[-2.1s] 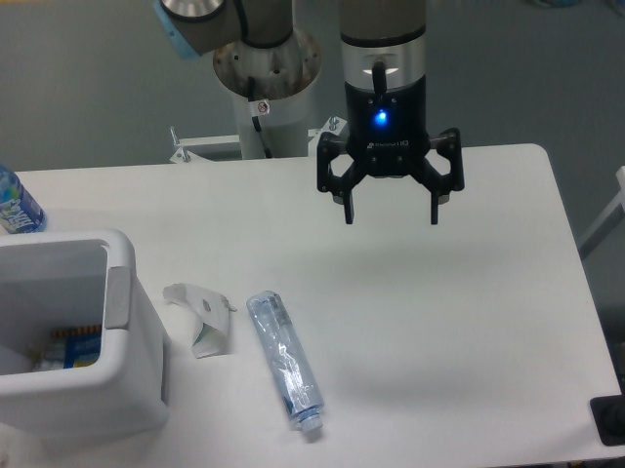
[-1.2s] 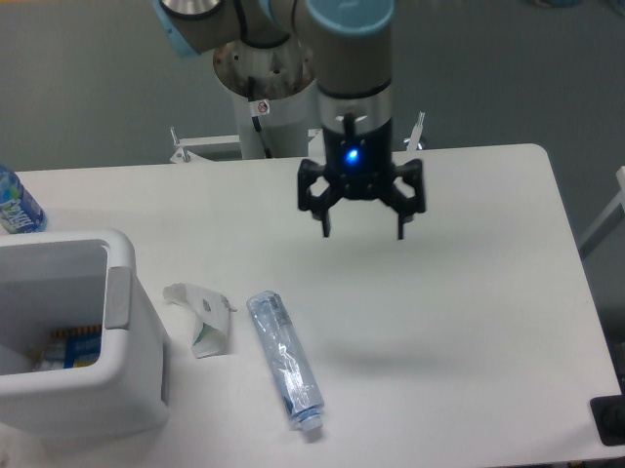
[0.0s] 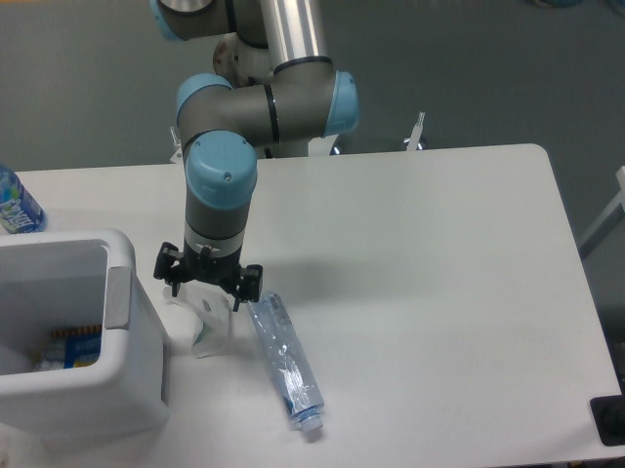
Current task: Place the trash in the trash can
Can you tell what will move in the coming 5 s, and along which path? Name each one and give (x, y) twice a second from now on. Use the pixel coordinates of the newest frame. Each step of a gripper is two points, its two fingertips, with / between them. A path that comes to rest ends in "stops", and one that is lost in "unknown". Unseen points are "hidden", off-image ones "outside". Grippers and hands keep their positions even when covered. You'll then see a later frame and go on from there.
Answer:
crumpled white wrapper: (204, 318) (204, 318) (204, 318) (210, 319) (211, 314) (206, 307) (189, 298) (163, 286) (137, 274) (75, 277) (56, 316)
gripper: (234, 305)/(178, 292) (236, 312)/(181, 300) (238, 315)/(185, 304) (239, 317)/(188, 307) (225, 314)/(215, 313) (219, 311)/(219, 311) (219, 305)/(219, 305) (289, 279)/(289, 279) (221, 268)/(221, 268) (102, 272)/(102, 272) (35, 307)/(27, 303)

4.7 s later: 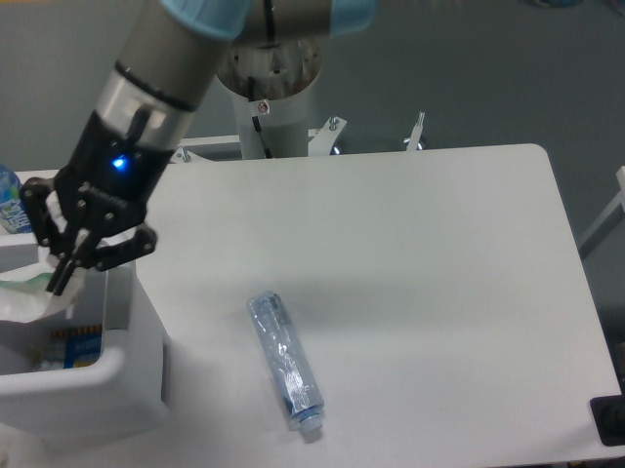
crumpled white wrapper: (34, 283) (74, 342) (81, 344) stops
clear plastic bottle: (285, 360) (285, 360) (285, 360) (285, 360) (285, 360) (285, 360) (285, 360) (285, 360) (285, 360) (290, 363) (298, 368)
gripper: (54, 287)/(54, 287) (72, 323)/(1, 292) (142, 327)/(57, 295) (321, 346)/(242, 345) (385, 384)/(317, 396) (380, 418)/(320, 434) (360, 422)/(305, 438) (352, 422)/(298, 438) (344, 426)/(302, 439) (330, 429)/(307, 436) (322, 429)/(306, 434)

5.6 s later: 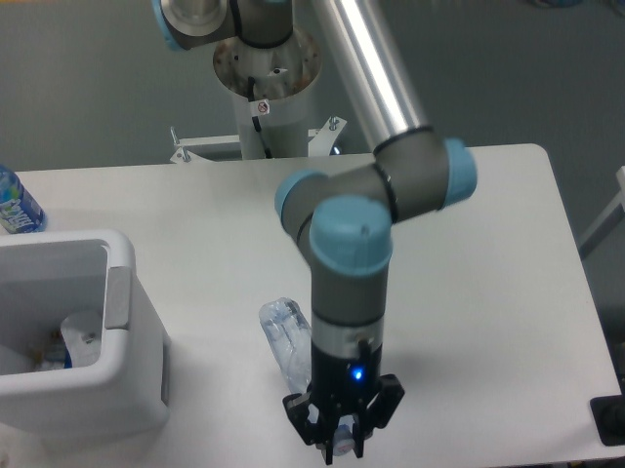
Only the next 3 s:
clear plastic bottle: (309, 374) (262, 341) (210, 316) (139, 319) (68, 323) (48, 329) (54, 337)
gripper: (351, 449)/(332, 454) (358, 421)/(332, 423) (254, 377)/(224, 378) (63, 379)/(28, 376) (23, 399)/outside (108, 390)/outside (389, 301)/(285, 314)

